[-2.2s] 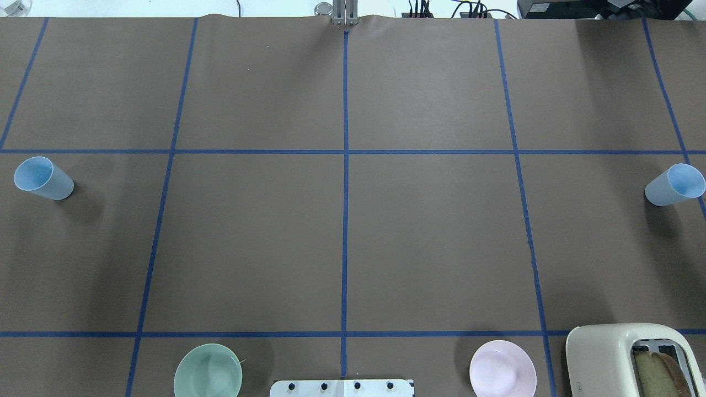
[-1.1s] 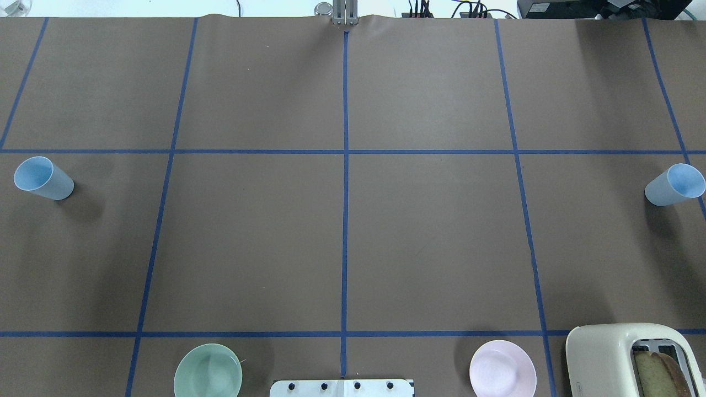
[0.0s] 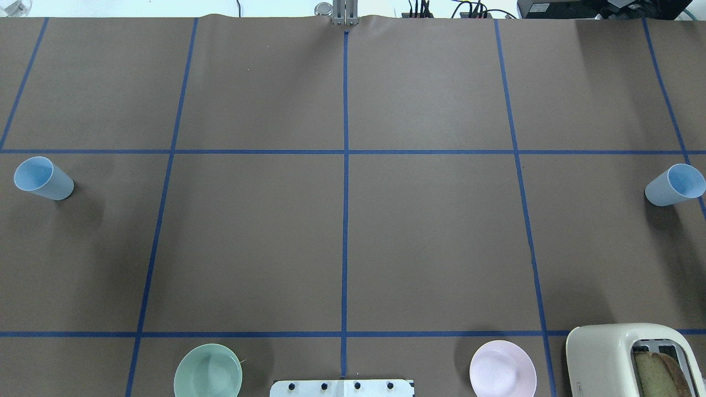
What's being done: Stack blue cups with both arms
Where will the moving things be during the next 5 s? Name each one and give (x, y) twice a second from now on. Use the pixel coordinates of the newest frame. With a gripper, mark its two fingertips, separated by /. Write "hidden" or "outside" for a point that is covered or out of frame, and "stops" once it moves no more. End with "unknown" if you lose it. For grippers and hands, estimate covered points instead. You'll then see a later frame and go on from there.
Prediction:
light blue cup: (43, 178) (43, 178) (43, 178) (43, 178) (43, 178) (45, 176) (67, 159) (103, 134) (152, 138) (202, 142) (229, 146)
robot's left gripper: outside outside/(14, 151) outside/(31, 157) outside/(35, 163) (10, 162)/(45, 172) (31, 172)/(44, 176) (55, 161)/(57, 161) (97, 121)/(98, 122) (165, 130)/(167, 131) (207, 147)/(209, 147) (220, 153)/(221, 153)
robot's right gripper: outside outside outside outside outside outside outside outside (698, 166)/outside (693, 168)/outside (691, 174)/outside

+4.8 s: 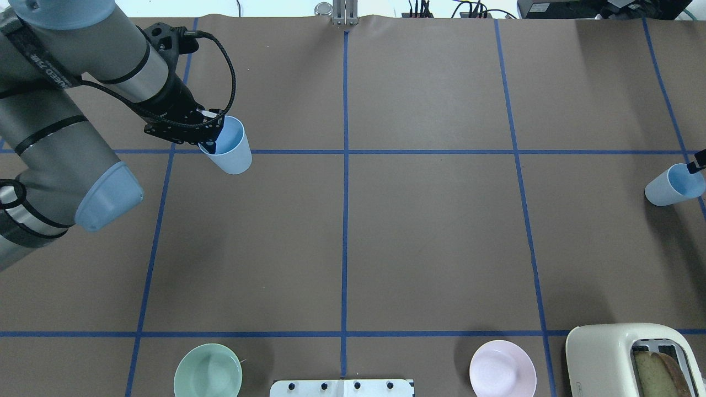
light blue cup: (226, 144) (232, 147) (238, 149) (243, 149) (274, 153) (313, 168) (330, 186) (337, 200) (340, 210) stops
light blue cup: (675, 184) (675, 184) (674, 184) (665, 179) (656, 140) (635, 87) (611, 55) (599, 43) (594, 42) (592, 40) (578, 34)
robot's left gripper: (214, 150)/(216, 150) (222, 154)/(224, 153) (223, 153)/(225, 153) (226, 153)/(228, 153) (250, 157)/(251, 157) (294, 168)/(295, 168) (314, 187)/(316, 187) (321, 201)/(323, 201) (325, 211)/(326, 211) (328, 215)/(330, 215) (312, 207)/(347, 206)
robot's right gripper: (692, 171)/outside (691, 178)/outside (681, 186)/outside (677, 184)/(678, 184) (672, 149)/(673, 149) (650, 92)/(652, 92) (624, 60)/(626, 60) (613, 49)/(615, 49) (610, 49)/(612, 49) (608, 48)/(609, 48) (598, 41)/(600, 42)

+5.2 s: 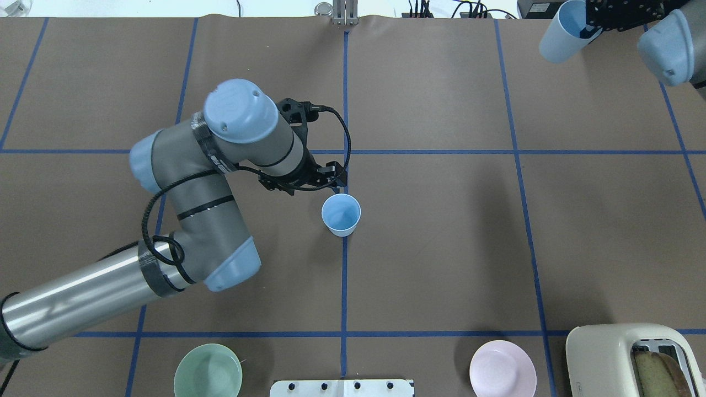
light blue cup: (569, 31) (499, 48) (422, 85) (345, 161) (335, 186) (337, 201) (340, 204) (339, 206) stops
robot's left gripper: (300, 194)/(341, 193) (232, 138)/(273, 136) (163, 85)/(204, 84) (131, 72)/(173, 71) (124, 73)/(166, 73) (122, 75)/(163, 75) (121, 76)/(163, 75) (121, 76)/(163, 75) (121, 76)/(163, 75) (103, 76)/(144, 78) (7, 67)/(45, 74)
robot's right gripper: (583, 40)/(584, 40) (493, 65)/(494, 66) (402, 125)/(403, 126) (363, 170)/(365, 171) (353, 195)/(355, 195) (356, 203)/(357, 204) (359, 206)/(361, 206) (358, 209)/(360, 209) (348, 205)/(366, 208) (369, 155)/(414, 161) (483, 102)/(527, 103)

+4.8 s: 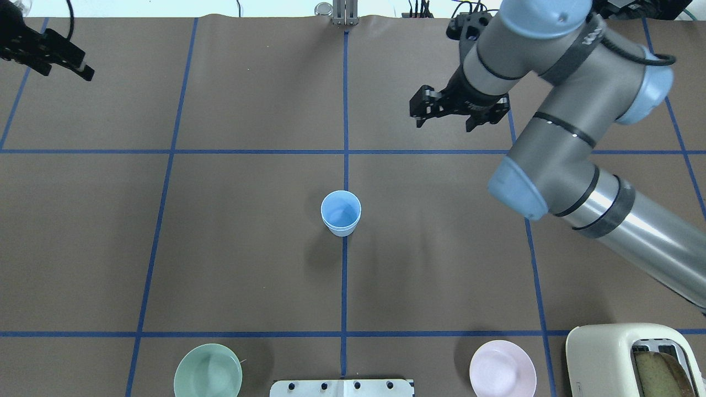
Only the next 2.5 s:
robot's left gripper: (60, 72)/(100, 77) outside outside outside outside outside
robot's right gripper: (420, 124)/(465, 128) (553, 86)/(596, 83) (679, 80)/outside outside outside outside

